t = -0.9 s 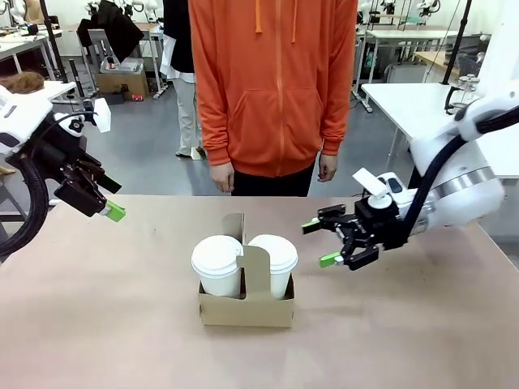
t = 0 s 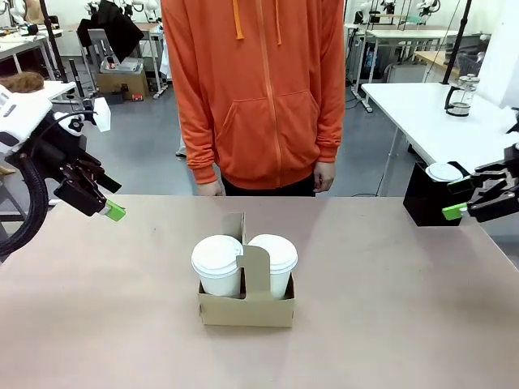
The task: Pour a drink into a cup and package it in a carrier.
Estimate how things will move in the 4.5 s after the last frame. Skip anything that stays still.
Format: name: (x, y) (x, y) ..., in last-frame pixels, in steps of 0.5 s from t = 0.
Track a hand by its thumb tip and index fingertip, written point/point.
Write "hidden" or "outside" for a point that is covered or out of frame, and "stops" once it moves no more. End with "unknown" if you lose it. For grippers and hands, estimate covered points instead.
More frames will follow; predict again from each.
brown cardboard cup carrier: (247, 284) (247, 284) (247, 284) (249, 280) (337, 150) (422, 102) (466, 101) (477, 105) stops
white lidded paper cup: (218, 269) (218, 269) (218, 269) (221, 263) (329, 140) (423, 96) (459, 94) (473, 99) stops
white lidded paper cup: (271, 269) (271, 269) (271, 269) (275, 267) (351, 135) (433, 92) (479, 95) stops
hand on the left: (221, 197)/(215, 204) (231, 191)/(227, 199) (261, 169)/(256, 176) (254, 228)/(244, 235) (349, 97)/(341, 106) (443, 63)/(437, 71) (492, 71)/(486, 78) (491, 82)/(484, 88) (436, 119)/(428, 128) (388, 152)/(382, 158)
hand on the right: (316, 187)/(315, 192) (323, 192)/(325, 198) (328, 192)/(327, 196) (315, 160)/(313, 165) outside outside outside outside outside outside

